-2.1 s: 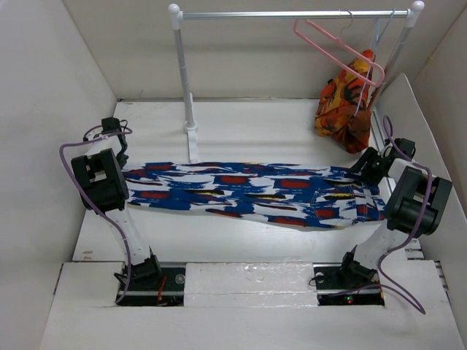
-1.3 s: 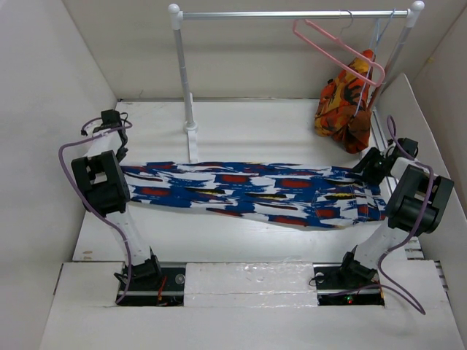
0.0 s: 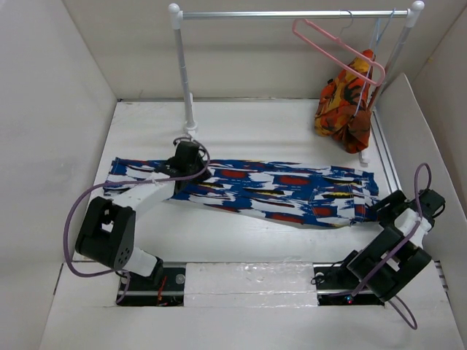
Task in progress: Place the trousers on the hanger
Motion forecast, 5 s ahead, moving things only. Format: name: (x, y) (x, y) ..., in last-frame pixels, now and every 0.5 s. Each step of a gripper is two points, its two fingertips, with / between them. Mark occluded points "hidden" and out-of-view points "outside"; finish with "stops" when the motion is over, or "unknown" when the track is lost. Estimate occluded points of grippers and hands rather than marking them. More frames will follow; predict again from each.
blue patterned trousers: (255, 190) (254, 190) (254, 189) (251, 187) (264, 182) (269, 181) (240, 190) (214, 203) stops
robot's left gripper: (208, 175)/(211, 173) (202, 193)/(203, 192) (211, 193)/(213, 192) (238, 203)/(240, 203) (274, 212)/(276, 212) (267, 215)/(269, 215) (146, 151)/(148, 149) (141, 147)/(145, 143) (181, 194)/(184, 191) (167, 176)/(170, 172) (252, 181)/(254, 180)
robot's right gripper: (371, 207)/(380, 221) (368, 204)/(374, 219) (372, 204)/(372, 204) (356, 167)/(356, 167) (360, 131)/(360, 131) (299, 127)/(299, 127) (214, 138)/(214, 138) (185, 198)/(192, 190) (265, 211)/(265, 211) (269, 207)/(270, 206) (343, 47)/(353, 42)

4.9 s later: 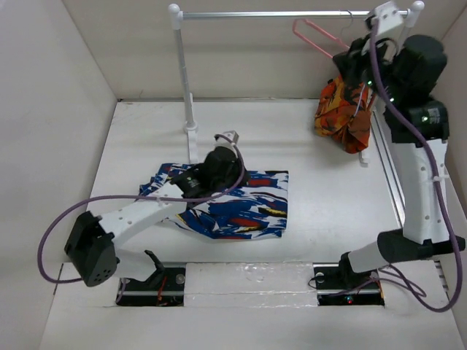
pink hanger: (339, 50) (339, 50) (332, 47) (327, 46) (323, 63) (313, 104) (306, 121) (303, 129) (304, 139) stops
robot's left gripper: (247, 174)/(250, 174) (257, 196)/(265, 198) (254, 194)/(262, 195) (254, 187)/(265, 188) (272, 119)/(291, 118) (296, 133)/(314, 131) (301, 147)/(314, 145) (307, 138)/(319, 136) (310, 136)/(321, 133) (302, 142)/(316, 139) (309, 143)/(312, 142)
robot's right gripper: (332, 57)/(332, 56) (370, 56)/(393, 49) (357, 69)/(362, 67) (337, 62)/(337, 62) (332, 107)/(332, 107) (327, 140)/(327, 140) (323, 150)/(323, 150) (321, 154)/(321, 154) (320, 159)/(320, 159) (322, 158)/(322, 158) (317, 163)/(317, 163)

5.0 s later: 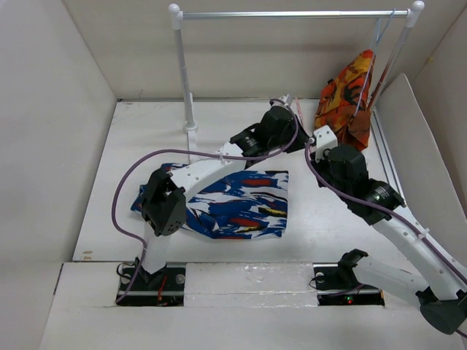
blue patterned trousers: (217, 201) (217, 201) (217, 201) (217, 201) (217, 201) (217, 201) (235, 198) (247, 198) (248, 198) (252, 196) (255, 195)
pink hanger: (305, 136) (289, 172) (287, 188) (286, 194) (284, 200) (283, 200) (280, 195) (273, 194) (272, 194) (263, 192) (256, 191)
robot's left gripper: (309, 143)/(312, 142) (291, 174)/(293, 174) (285, 191)/(287, 190) (283, 198)/(285, 197) (283, 203)/(285, 202) (281, 202)/(283, 202) (278, 196)/(280, 195) (270, 197)/(273, 196) (270, 196)/(272, 196) (257, 193)/(259, 193) (251, 197)/(253, 196)
robot's right gripper: (317, 163)/(317, 163) (312, 175)/(317, 172) (294, 196)/(294, 196) (286, 195)/(288, 194) (283, 199)/(290, 197) (280, 196)/(280, 196) (304, 182)/(304, 182) (306, 182)/(322, 179) (303, 210)/(317, 208) (315, 199)/(315, 199) (321, 197)/(321, 197)

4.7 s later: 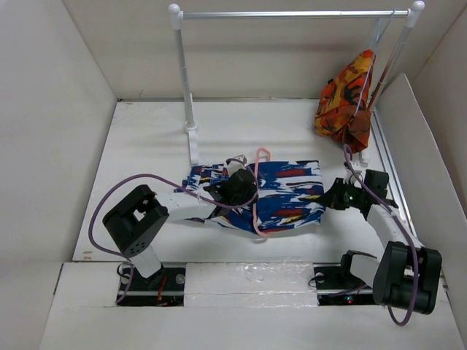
blue patterned trousers: (254, 195) (256, 194) (257, 194) (257, 196) (256, 197) (252, 189) (253, 178) (256, 159) (259, 142) (276, 123) (288, 126)
pink hanger: (258, 192) (254, 190) (252, 191) (252, 192) (252, 192) (257, 173) (264, 155) (263, 142) (266, 128) (285, 97) (290, 91)
robot's left gripper: (254, 195)/(257, 194) (250, 195)/(252, 195) (247, 195)/(250, 194) (245, 198)/(247, 198) (246, 193)/(249, 193) (254, 166)/(257, 165) (262, 151)/(265, 151) (259, 143)/(262, 143) (262, 124)/(279, 122) (235, 117)/(252, 115) (228, 172)/(243, 170)
robot's right gripper: (319, 199)/(319, 199) (323, 193)/(323, 193) (322, 197)/(322, 197) (327, 197)/(327, 197) (327, 196)/(336, 198) (280, 187)/(287, 180) (247, 181)/(255, 172) (254, 175)/(254, 175) (259, 162)/(260, 162) (286, 113)/(287, 113) (318, 60)/(318, 60)

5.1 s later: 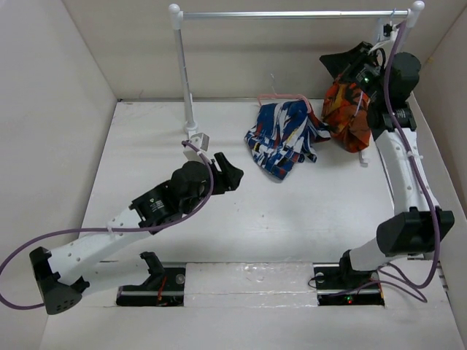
blue patterned trousers: (285, 137) (285, 138) (284, 139) (283, 140) (283, 140) (287, 136) (292, 140) (293, 145) (297, 154) (303, 142) (303, 137)
pink hanger: (285, 101) (282, 111) (280, 115) (280, 116) (282, 116) (295, 105) (299, 101) (292, 102) (293, 109) (299, 93) (298, 85)
robot's left gripper: (227, 173)/(242, 171) (227, 176)/(242, 175) (210, 166)/(223, 163) (215, 170)/(227, 167) (214, 169)/(225, 167) (212, 166)/(222, 164) (214, 165)/(223, 163) (221, 162)/(235, 159) (257, 123)/(269, 118) (262, 109)/(275, 102) (283, 102)/(295, 92)
robot's right gripper: (321, 56)/(321, 56) (290, 96)/(306, 91) (267, 132)/(276, 117) (283, 130)/(290, 118) (292, 131)/(297, 123) (292, 123)/(292, 123) (310, 103)/(310, 103) (308, 99)/(309, 99) (308, 105)/(309, 105) (323, 81)/(323, 81) (320, 80)/(320, 80)

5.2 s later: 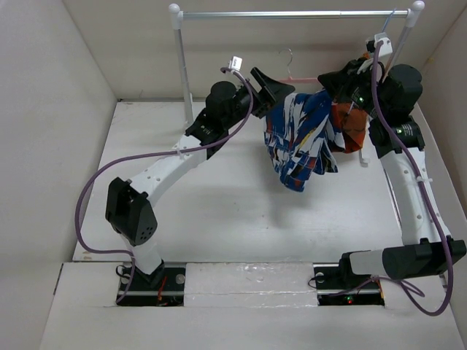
blue patterned trousers: (301, 137) (304, 131) (298, 136) (278, 125) (278, 138) (275, 138) (273, 127) (271, 134) (282, 114) (317, 78) (319, 76)
pink hanger: (296, 83) (297, 78) (293, 86) (289, 99) (292, 114) (291, 118) (286, 111) (289, 107) (296, 84) (338, 49) (342, 46)
robot's left gripper: (282, 99)/(294, 88) (296, 84)/(307, 69) (297, 85)/(306, 72) (297, 92)/(299, 89) (299, 109)/(301, 107) (299, 114)/(302, 112) (298, 113)/(300, 111) (295, 99)/(308, 91) (282, 93)/(303, 90) (251, 115)/(275, 115) (233, 145)/(258, 145)
robot's right gripper: (320, 74)/(321, 74) (321, 69)/(322, 69) (317, 81)/(317, 81) (306, 115)/(319, 108) (297, 125)/(311, 117) (291, 139)/(298, 136) (288, 133)/(288, 133) (289, 118)/(290, 118) (300, 96)/(301, 96) (337, 58)/(337, 58) (340, 55)/(340, 56)

